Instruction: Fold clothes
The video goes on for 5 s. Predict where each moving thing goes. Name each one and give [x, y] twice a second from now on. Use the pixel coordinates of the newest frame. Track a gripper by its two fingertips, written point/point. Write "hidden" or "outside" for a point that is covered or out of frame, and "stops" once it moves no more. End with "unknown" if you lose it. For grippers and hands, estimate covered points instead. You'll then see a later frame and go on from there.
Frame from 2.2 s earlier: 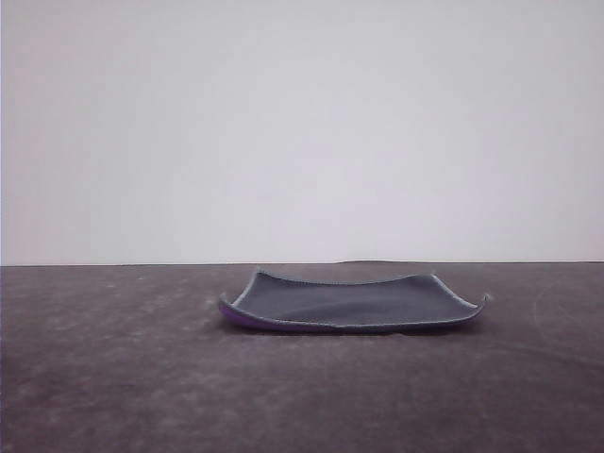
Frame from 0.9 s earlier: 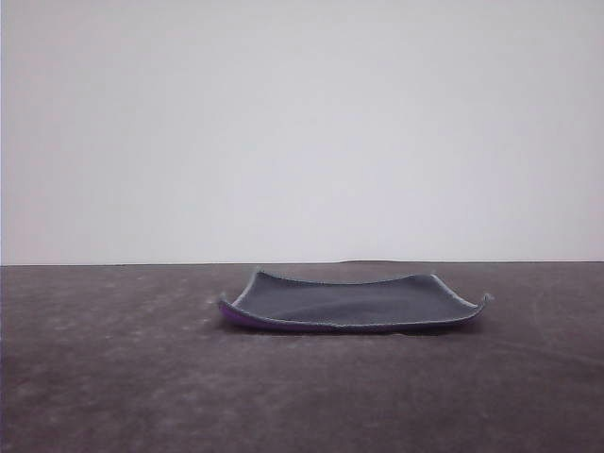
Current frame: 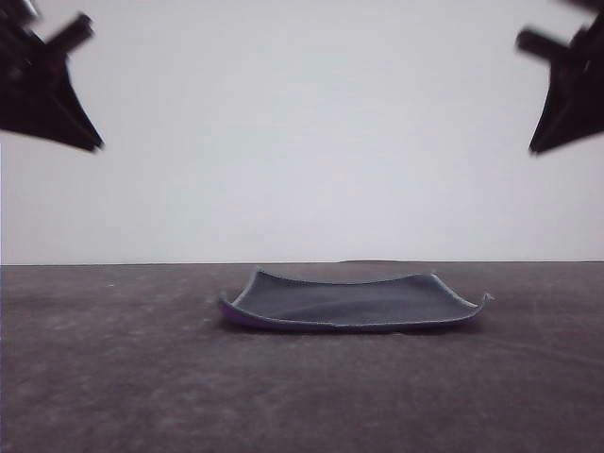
robot's left gripper: [87, 137]/[89, 136] [119, 192]/[121, 191] [127, 198]/[155, 174] [192, 227]/[215, 203] [238, 274]/[259, 253] [261, 282]/[282, 261] [275, 271]/[276, 270] [273, 271]/[274, 271] [264, 272]/[265, 271] [253, 262]/[254, 261] [245, 263]/[246, 260]
robot's right gripper: [533, 136]/[534, 136] [516, 212]/[518, 212] [485, 195]/[532, 215] [440, 190]/[478, 212] [411, 254]/[444, 278] [389, 262]/[418, 285] [403, 275]/[408, 279] [410, 274]/[411, 274] [423, 262]/[424, 262] [434, 267]/[435, 268] [440, 267]/[441, 268]

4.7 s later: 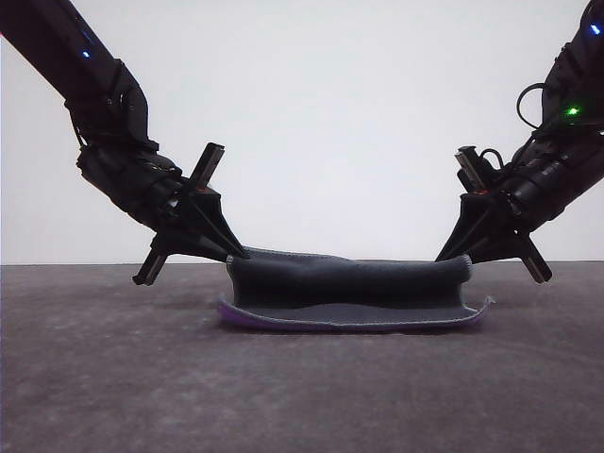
purple and grey cloth: [348, 293] [348, 293] [352, 304] [353, 308] [353, 310] [353, 310] [353, 310] [353, 310] [353, 310] [353, 310] [361, 308]
robot's left gripper: [247, 263]/[249, 261] [245, 263]/[246, 260] [232, 270]/[245, 248] [233, 273]/[252, 240] [219, 216]/[239, 195] [178, 187]/[210, 181] [44, 185]/[85, 182] outside/[27, 150] [5, 173]/[48, 148] stops
robot's right gripper: [436, 266]/[437, 267] [442, 267]/[442, 268] [437, 255]/[449, 272] [434, 248]/[448, 271] [451, 172]/[465, 191] [511, 38]/[532, 50] [518, 100]/[544, 115] [482, 243]/[529, 280] [457, 255]/[502, 292] [439, 287]/[467, 315] [446, 306]/[446, 306]

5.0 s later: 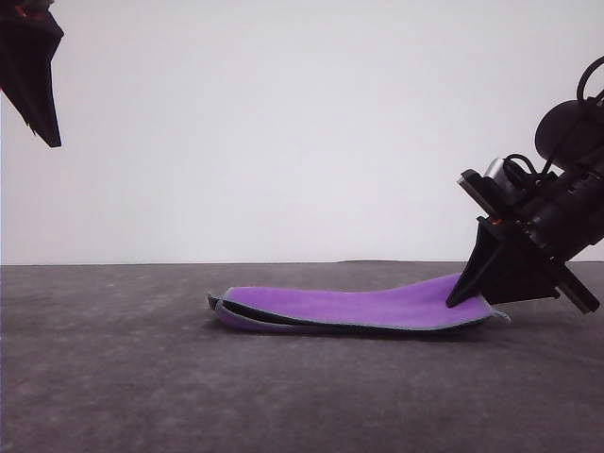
purple and grey cloth: [361, 308] [324, 301] [293, 295] [276, 293] [271, 298] stops
robot's left gripper: [5, 173]/[48, 148] [6, 173]/[49, 148] [6, 172]/[50, 148] [7, 172]/[50, 148] [6, 172]/[50, 148] [10, 172]/[53, 148] [42, 160]/[81, 139] [49, 157]/[85, 137] [68, 146]/[69, 146] [69, 146]/[70, 145] [55, 141]/[56, 140]
robot's right gripper: [446, 306]/[446, 306] [347, 257]/[347, 257] [264, 251]/[264, 251] [239, 255]/[239, 255] [233, 240]/[255, 271] [231, 227]/[257, 268] [372, 126]/[405, 153] [521, 159]/[566, 168] [539, 161]/[539, 161] [528, 153]/[528, 153] [528, 153]/[528, 153]

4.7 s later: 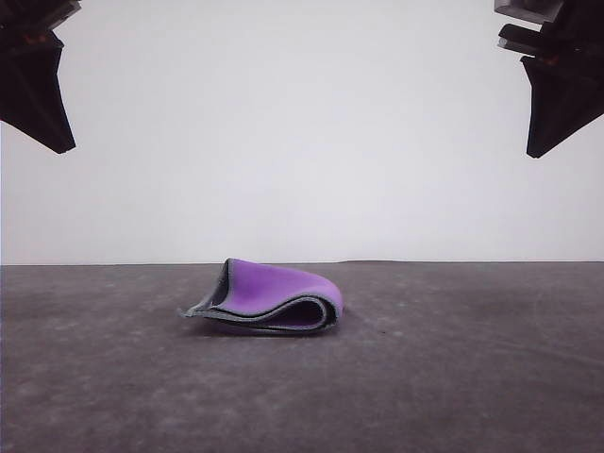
robot's left gripper: [68, 146]/[70, 145] [28, 135]/[29, 135] outside outside stops
robot's right gripper: [528, 153]/[528, 153] [525, 151]/[525, 151] [511, 138]/[511, 138] [499, 124]/[499, 124] [491, 112]/[491, 112] [502, 106]/[502, 106] outside outside outside outside outside

